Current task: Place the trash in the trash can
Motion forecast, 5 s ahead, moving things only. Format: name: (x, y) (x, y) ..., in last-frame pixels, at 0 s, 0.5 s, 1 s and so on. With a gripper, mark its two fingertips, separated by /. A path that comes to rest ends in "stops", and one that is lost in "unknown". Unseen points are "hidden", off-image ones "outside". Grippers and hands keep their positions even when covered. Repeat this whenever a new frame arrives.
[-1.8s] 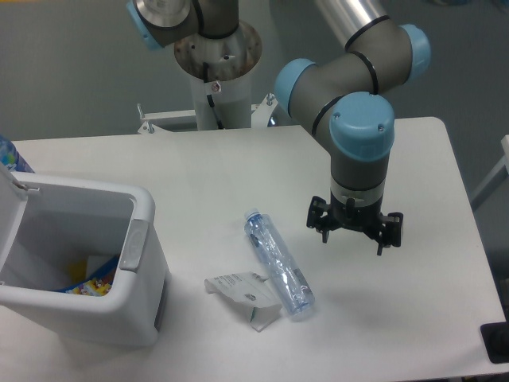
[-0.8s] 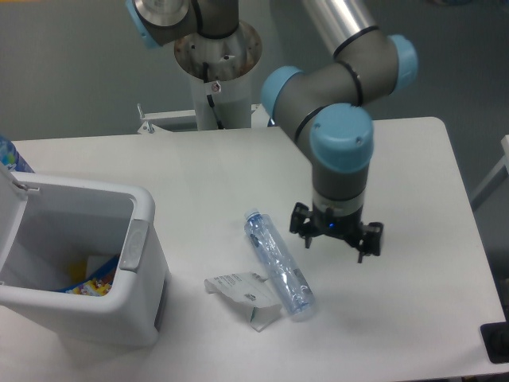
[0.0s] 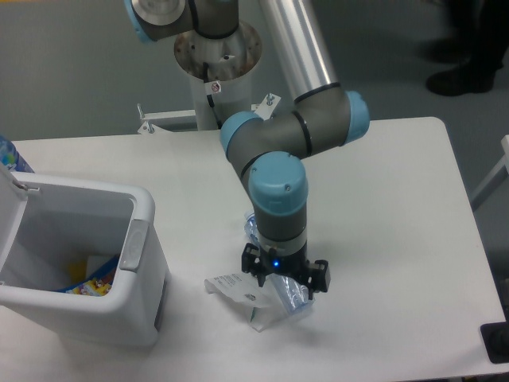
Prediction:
white plastic wrapper: (245, 298) (245, 298) (245, 298) (235, 301) (234, 308) (237, 324) (239, 334) (214, 314) (154, 281) (98, 252) (86, 262)
gripper: (312, 296)/(266, 284) (284, 307)/(243, 287) (272, 313)/(235, 290) (250, 295)/(247, 293) (248, 295)/(248, 295) (247, 314)/(247, 314) (254, 313)/(254, 313) (235, 288)/(235, 288) (167, 244)/(167, 244) (125, 227)/(111, 217) (152, 236)/(96, 197)

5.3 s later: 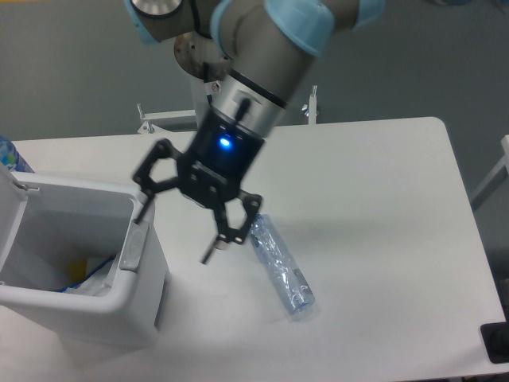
clear plastic bottle: (279, 265) (279, 265) (279, 265) (279, 265) (279, 265) (278, 265) (276, 264) (275, 265) (277, 264) (278, 270) (281, 282)
gripper: (178, 250)/(118, 212) (313, 287)/(259, 270) (339, 303)/(292, 301) (343, 298)/(296, 303) (337, 300)/(291, 308) (326, 299)/(281, 308) (318, 293)/(275, 300) (312, 293)/(279, 300) (307, 296)/(281, 302) (300, 302)/(275, 307) (311, 321)/(284, 327)

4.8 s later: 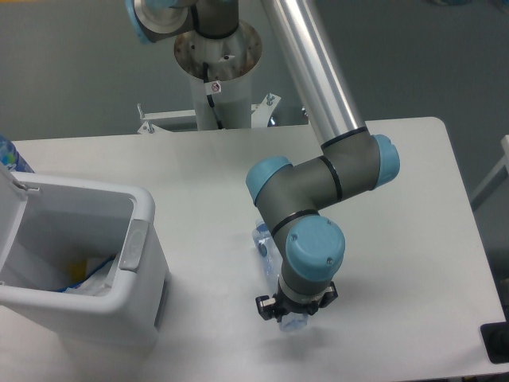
clear plastic bottle: (278, 275) (283, 290) (262, 290) (223, 283) (169, 266) (105, 262) (85, 250) (92, 242) stops
gripper: (305, 310)/(279, 316) (316, 327)/(288, 333) (301, 322)/(267, 323) (251, 310)/(209, 297) (194, 283)/(147, 257) (112, 291)/(67, 263) (90, 297)/(31, 256) (151, 280)/(82, 236) (312, 285)/(243, 266) (397, 263)/(340, 257) (407, 249)/(357, 235)

